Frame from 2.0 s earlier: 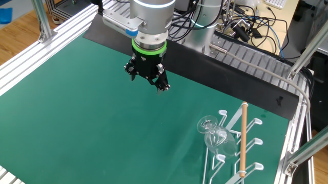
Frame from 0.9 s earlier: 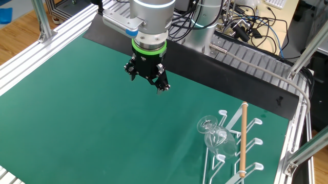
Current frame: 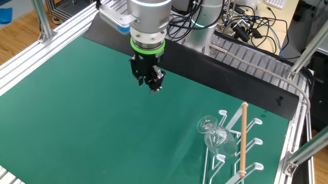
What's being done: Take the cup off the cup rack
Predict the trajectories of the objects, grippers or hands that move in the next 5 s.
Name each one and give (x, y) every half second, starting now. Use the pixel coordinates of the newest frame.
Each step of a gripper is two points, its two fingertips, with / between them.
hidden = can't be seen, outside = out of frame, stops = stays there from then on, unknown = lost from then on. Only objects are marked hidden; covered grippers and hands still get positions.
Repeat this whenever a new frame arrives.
black robot gripper: (140, 85)/(152, 93) (144, 84)/(150, 91) (156, 81)/(161, 88) (182, 75)/(187, 83) (204, 73)/(207, 82) (219, 73)/(222, 80) (224, 78)/(227, 86) (224, 82)/(227, 89) (223, 86)/(225, 93) stops

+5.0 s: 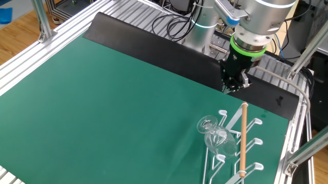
black robot gripper: (223, 88)/(225, 94) (223, 89)/(226, 94) (223, 89)/(225, 93) (223, 89)/(226, 93) (223, 90)/(226, 94) (225, 97)/(228, 101) (225, 106)/(228, 109) (225, 110)/(228, 114) (223, 118)/(227, 122) (218, 121)/(223, 128) (215, 121)/(221, 133)

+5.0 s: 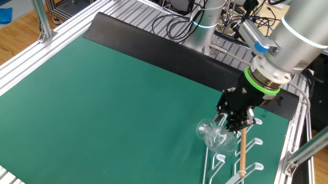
black robot gripper: (215, 121)/(221, 133) (213, 122)/(220, 135) (211, 123)/(218, 136) (209, 125)/(216, 139) (208, 127)/(214, 141) (206, 130)/(213, 145) (205, 132)/(212, 146) (204, 134)/(210, 146) (206, 136)/(209, 143) (207, 134)/(209, 139) (206, 132)/(209, 137)

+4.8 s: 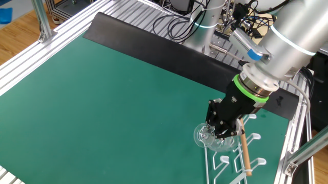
clear wine glass: (216, 137) (216, 137) (208, 132) (201, 129) (195, 125) (190, 121) (186, 118) (181, 117) (176, 119) (174, 122) (173, 124)
black robot gripper: (207, 132)/(209, 137) (206, 132)/(209, 137) (198, 129)/(200, 134) (191, 127)/(194, 132) (185, 124)/(187, 129) (179, 121)/(181, 125) (174, 119)/(176, 123) (168, 119)/(171, 123) (164, 121)/(166, 125) (163, 124)/(165, 128) (162, 127)/(165, 131)

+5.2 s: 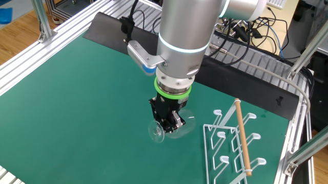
black robot gripper: (162, 128)/(165, 132) (162, 128)/(165, 132) (162, 128)/(165, 132) (162, 129)/(164, 133) (162, 130)/(164, 134) (161, 127)/(164, 131) (158, 128)/(160, 132) (156, 128)/(158, 132) (154, 128)/(156, 132) (153, 127)/(155, 131) (151, 128)/(153, 132)

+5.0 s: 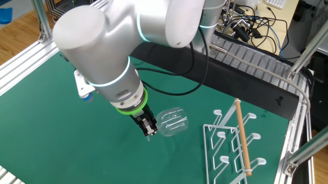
clear wine glass: (167, 123) (169, 124) (171, 125) (173, 127) (174, 128) (174, 130) (174, 134) (174, 136) stops
black robot gripper: (151, 128)/(153, 132) (152, 127)/(154, 131) (154, 129)/(155, 133) (155, 129)/(157, 134) (156, 130)/(158, 134) (157, 130)/(158, 134) (157, 133)/(159, 138) (158, 135)/(159, 140) (158, 136)/(160, 143) (158, 131)/(161, 146) (158, 125)/(162, 143)

